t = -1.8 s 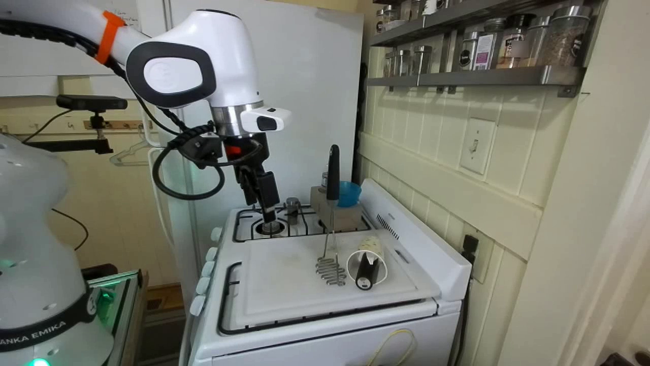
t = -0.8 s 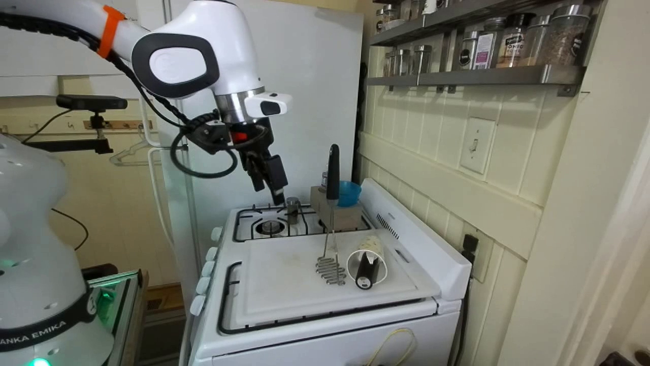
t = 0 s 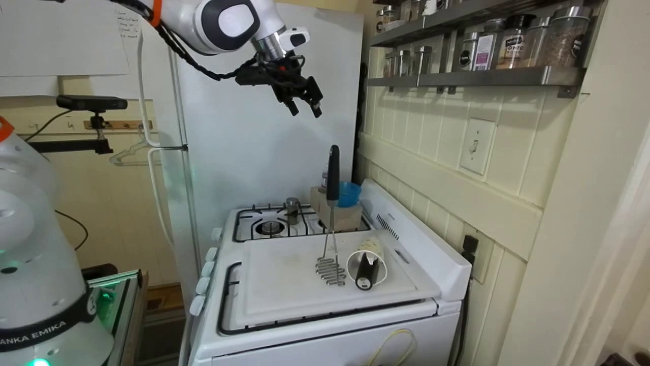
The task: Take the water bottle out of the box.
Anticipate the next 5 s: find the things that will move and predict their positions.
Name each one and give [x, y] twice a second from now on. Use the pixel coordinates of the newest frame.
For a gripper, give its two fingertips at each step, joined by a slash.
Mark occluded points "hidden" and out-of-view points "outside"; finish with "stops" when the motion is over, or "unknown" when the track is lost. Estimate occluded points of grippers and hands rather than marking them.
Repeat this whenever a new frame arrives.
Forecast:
clear plastic water bottle: [328, 191] [328, 191] [328, 191] [328, 191] [328, 191] [328, 191] [328, 191] [328, 191] [328, 191] [329, 185] [327, 177]
gripper: [318, 116]/[297, 115] [327, 117]/[305, 116] [338, 136]/[317, 134] [340, 140]/[319, 137] [339, 160]/[319, 155] [342, 161]/[323, 155] [341, 163]/[322, 157] [338, 164]/[326, 160] [338, 163]/[329, 161] [338, 162]/[331, 160] [336, 152]/[330, 151]

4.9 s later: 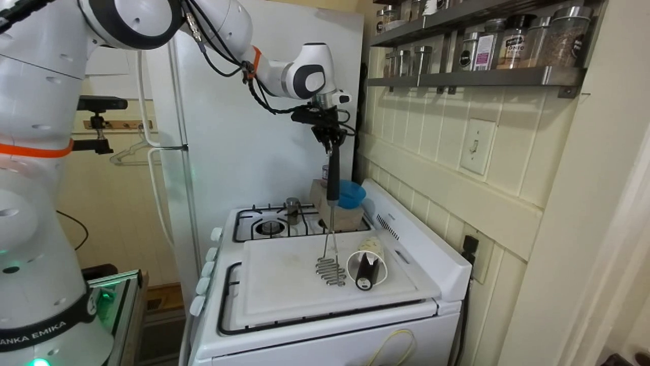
clear plastic water bottle: [328, 178] [323, 174] [320, 180] [322, 177] [324, 172] [326, 167] [328, 163] [327, 162] [322, 162] [308, 168] [307, 185]
blue plastic bowl: [349, 193] [347, 195] [345, 195] [346, 195] [349, 195] [352, 196] [361, 199] [366, 201] stops
gripper: [337, 155]/[330, 153] [332, 156]/[325, 155] [328, 163]/[322, 162] [330, 162]/[324, 160] [332, 154]/[325, 153] [333, 147]/[327, 146] [334, 140]/[327, 139] [331, 136]/[325, 136] [325, 131]/[319, 131] [308, 137]/[302, 136] [306, 151]/[302, 148]

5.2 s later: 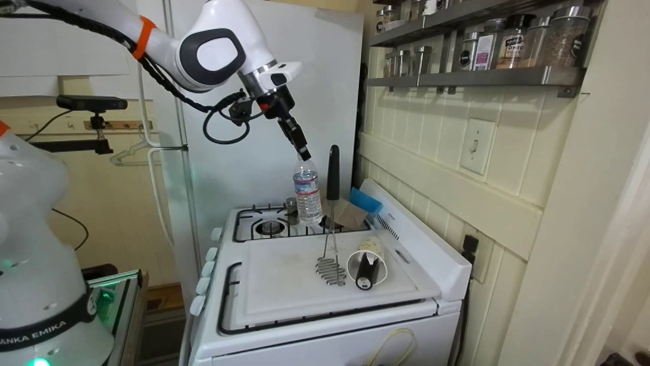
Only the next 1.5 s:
clear plastic water bottle: [308, 192] [301, 208] [298, 217] [298, 222]
gripper: [308, 159]/[304, 156] [303, 174]/[300, 170] [302, 183]/[300, 180] [304, 187]/[301, 181]

